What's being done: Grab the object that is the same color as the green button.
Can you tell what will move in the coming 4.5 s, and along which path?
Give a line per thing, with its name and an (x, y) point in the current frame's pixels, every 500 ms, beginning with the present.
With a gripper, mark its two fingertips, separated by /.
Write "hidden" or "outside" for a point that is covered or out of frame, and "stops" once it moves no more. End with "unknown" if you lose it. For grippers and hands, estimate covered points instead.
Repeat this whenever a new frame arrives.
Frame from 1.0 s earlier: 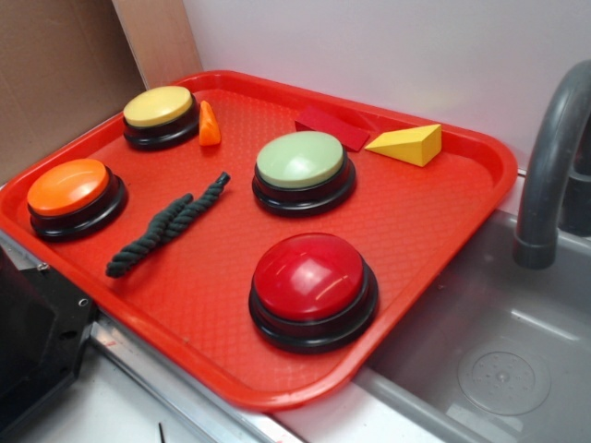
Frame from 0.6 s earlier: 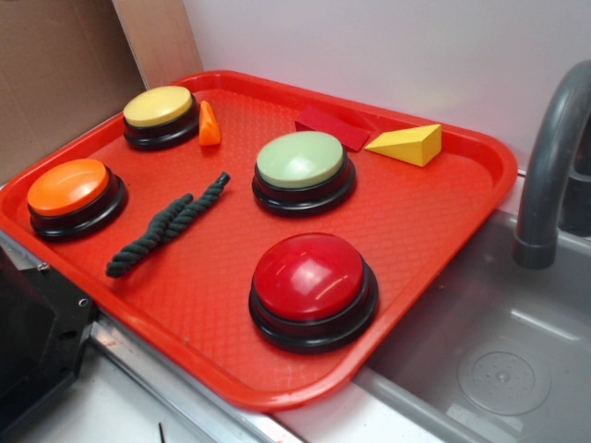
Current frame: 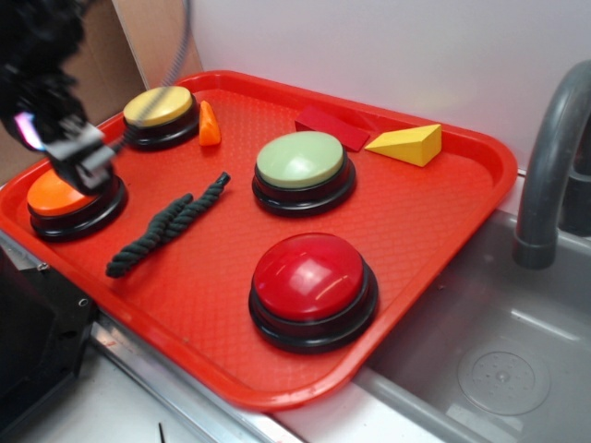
dark green rope: (166, 225) (166, 225) (166, 225) (167, 227) (169, 229) (169, 230) (167, 229) (174, 235) (175, 235) (159, 211)
robot's right gripper: (34, 136)/(76, 167) (112, 163)/(153, 205) (106, 177)/(151, 218) (104, 221)/(155, 253) (136, 235)/(185, 269) (141, 247)/(188, 278) (156, 222)/(199, 249) (163, 226)/(206, 253) (182, 230)/(211, 250) (155, 173)/(167, 186)

